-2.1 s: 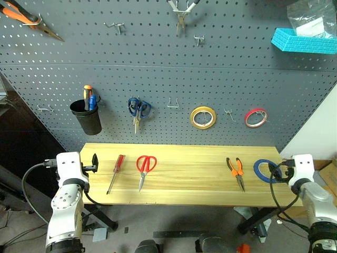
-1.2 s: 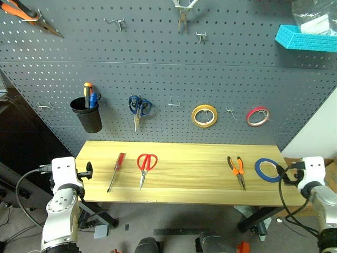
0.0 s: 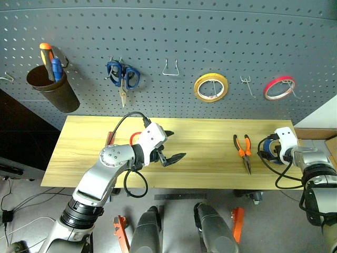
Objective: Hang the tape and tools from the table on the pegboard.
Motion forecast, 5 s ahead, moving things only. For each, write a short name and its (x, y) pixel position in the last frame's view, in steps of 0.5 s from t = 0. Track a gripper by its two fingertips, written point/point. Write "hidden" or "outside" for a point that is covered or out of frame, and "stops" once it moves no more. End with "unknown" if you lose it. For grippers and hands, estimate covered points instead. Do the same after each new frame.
blue tape roll: (277, 150) (273, 151) (286, 138) (258, 111) (250, 97) (238, 91) (238, 92) stops
orange and black pliers: (244, 152) (243, 152) (244, 153) (241, 151) (241, 151) (242, 152) (241, 151) (239, 149) (239, 149) (231, 138) (211, 111)
left gripper: (174, 133)/(186, 153) (173, 134)/(185, 155) (176, 124)/(190, 145) (180, 111)/(196, 132) (184, 110)/(200, 133) (178, 118)/(192, 141) (168, 137)/(176, 160) (170, 137)/(178, 159) (168, 136)/(177, 157) (158, 129)/(171, 149) (140, 116)/(157, 133)
right gripper: (261, 153)/(282, 146) (264, 152)/(275, 149) (275, 145)/(282, 142) (243, 125)/(250, 122) (238, 117)/(247, 113) (229, 133)/(253, 126) (234, 150)/(257, 147) (232, 151)/(250, 149) (234, 150)/(245, 149) (228, 140)/(235, 139) (209, 115)/(215, 114)

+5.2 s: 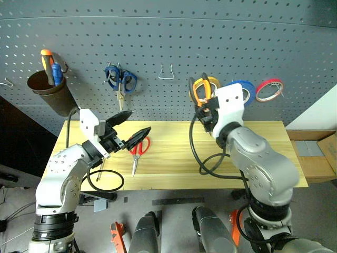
blue tape roll: (237, 94) (240, 98) (241, 101) (241, 102) (244, 103) (248, 104) (245, 105) (245, 105) (245, 104) (243, 104) (241, 103)
orange and black pliers: (203, 101) (175, 62) (163, 39) (164, 37) (171, 48) (180, 61) (184, 74) (182, 73) (182, 73) (181, 73) (178, 73)
red-handled scissors: (138, 152) (140, 152) (141, 152) (143, 152) (145, 151) (148, 150) (148, 150) (147, 151) (147, 151) stops
red-handled screwdriver: (104, 155) (107, 154) (109, 155) (111, 154) (114, 153) (117, 152) (117, 152) (116, 152) hidden hidden (113, 153)
left gripper: (133, 111)/(152, 127) (124, 110)/(145, 125) (123, 104)/(144, 120) (126, 97)/(148, 113) (129, 94)/(150, 111) (129, 94)/(151, 111) (131, 94)/(152, 110) (134, 96)/(156, 112) (127, 116)/(151, 128) (120, 141)/(145, 149) (123, 153)/(147, 159)
right gripper: (201, 105)/(207, 104) (173, 70)/(180, 67) (160, 48)/(168, 45) (161, 51)/(169, 48) (168, 63)/(176, 60) (177, 74)/(184, 72) (173, 77)/(198, 73) (165, 47)/(193, 44) (172, 84)/(195, 72) (174, 140)/(189, 121) (170, 157)/(183, 136)

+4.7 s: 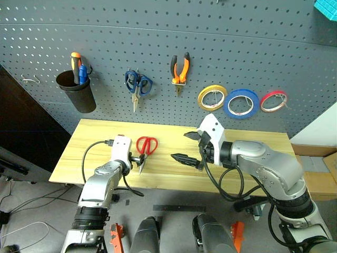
orange and black pliers: (180, 73) (177, 73) (179, 73) (176, 73) (174, 72) (174, 72) (174, 72) (173, 70) stops
red-handled scissors: (145, 152) (144, 152) (145, 150) (144, 148) (134, 153) (138, 160) (141, 159) (141, 158) (141, 157) (135, 151) (130, 133)
left gripper: (118, 149)/(144, 156) (126, 156)/(148, 161) (136, 157)/(143, 159) (137, 155)/(142, 157) (128, 162)/(132, 163) (131, 168)/(137, 169) (129, 165)/(141, 168) (126, 164)/(139, 167) (126, 163)/(138, 166) (128, 158)/(133, 160) (121, 142)/(127, 144)
right gripper: (171, 155)/(184, 135) (169, 159)/(182, 137) (170, 157)/(183, 135) (172, 155)/(185, 134) (178, 154)/(190, 132) (177, 156)/(189, 134) (175, 158)/(186, 136) (173, 159)/(183, 135) (169, 167)/(177, 141) (170, 169)/(178, 141) (178, 162)/(184, 132)

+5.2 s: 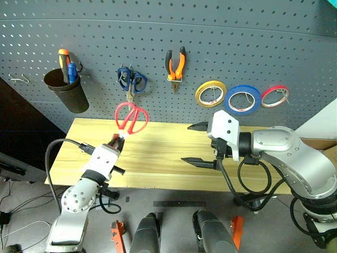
blue tape roll: (242, 100) (242, 100) (242, 100) (242, 99) (242, 99) (243, 96) (245, 91) (245, 92) (245, 94) (242, 97) (240, 101)
orange and black pliers: (175, 69) (174, 68) (174, 68) (173, 68) (173, 68) (172, 63) (172, 56) (173, 58) (174, 59) (174, 64) (174, 69)
red-handled scissors: (128, 126) (124, 95) (128, 94) (127, 93) (126, 91) (124, 86) (122, 79) (122, 80) (124, 80) (126, 85) (127, 88)
red-handled screwdriver: (111, 152) (111, 152) (110, 152) hidden hidden (108, 150) (106, 148) (101, 135) (96, 118) (63, 70) (33, 32)
left gripper: (118, 135)/(124, 137) (114, 106)/(120, 108) (118, 105)/(124, 107) (113, 116)/(127, 121) (105, 130)/(131, 139) (96, 139)/(124, 145) (92, 139)/(120, 142) (92, 127)/(112, 129) (92, 112)/(103, 113) (59, 64)/(68, 65) (25, 22)/(37, 22)
right gripper: (181, 159)/(187, 128) (183, 148)/(190, 119) (177, 123)/(189, 92) (175, 119)/(189, 90) (174, 123)/(190, 96) (164, 129)/(180, 108) (153, 131)/(170, 114) (149, 135)/(164, 113) (144, 139)/(156, 112) (142, 137)/(152, 106) (139, 130)/(149, 99)

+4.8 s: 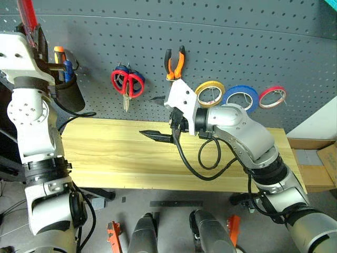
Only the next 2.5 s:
blue tape roll: (240, 100) (239, 102) (235, 101) (232, 101) (226, 107) (225, 115)
orange and black pliers: (174, 68) (174, 70) (169, 70) (166, 73) (165, 82) (168, 92)
red-handled scissors: (127, 87) (127, 89) (123, 90) (122, 92) (125, 100) (131, 108)
red-handled screwdriver: (34, 33) (32, 31) (36, 49) hidden (67, 104) (76, 107)
left gripper: (26, 24)/(39, 24) (23, 20)/(35, 19) (22, 35)/(42, 33) (19, 42)/(59, 39) (79, 82)/(114, 84) (100, 125)/(131, 126)
right gripper: (139, 131)/(149, 100) (139, 129)/(149, 98) (138, 117)/(151, 87) (142, 101)/(160, 75) (174, 125)/(194, 105) (207, 142)/(228, 131)

